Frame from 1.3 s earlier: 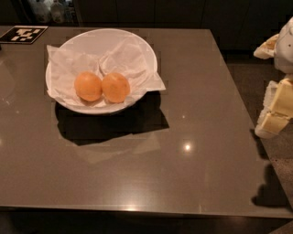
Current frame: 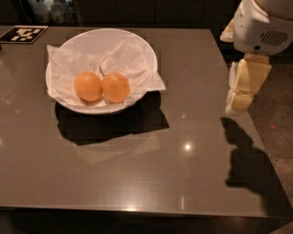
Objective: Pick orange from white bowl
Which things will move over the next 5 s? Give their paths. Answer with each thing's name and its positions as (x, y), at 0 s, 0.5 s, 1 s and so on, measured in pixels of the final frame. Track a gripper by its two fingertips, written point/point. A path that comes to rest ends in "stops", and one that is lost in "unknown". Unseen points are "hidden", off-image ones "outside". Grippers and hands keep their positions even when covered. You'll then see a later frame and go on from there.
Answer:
robot gripper: (233, 112)/(222, 39) (213, 109)/(203, 35) (194, 105)/(185, 31) (171, 100)/(165, 28) (152, 94)/(148, 25) (138, 90)/(135, 24) (131, 87)/(129, 24) (124, 84)/(123, 24) (119, 86)/(118, 29) (120, 87)/(119, 33) (120, 89)/(120, 38)

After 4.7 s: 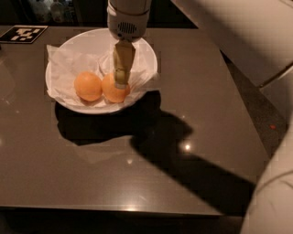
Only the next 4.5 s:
orange: (116, 87) (116, 87) (116, 87) (116, 87) (116, 87) (116, 87) (115, 86) (113, 84) (108, 79) (108, 77)
robot gripper: (120, 87)/(120, 34) (120, 90)/(120, 40) (119, 95)/(119, 47) (117, 100)/(117, 53) (117, 101)/(118, 63) (118, 101)/(119, 70) (117, 100)/(119, 72) (116, 98)/(118, 71) (114, 95)/(116, 66) (116, 95)/(117, 62)

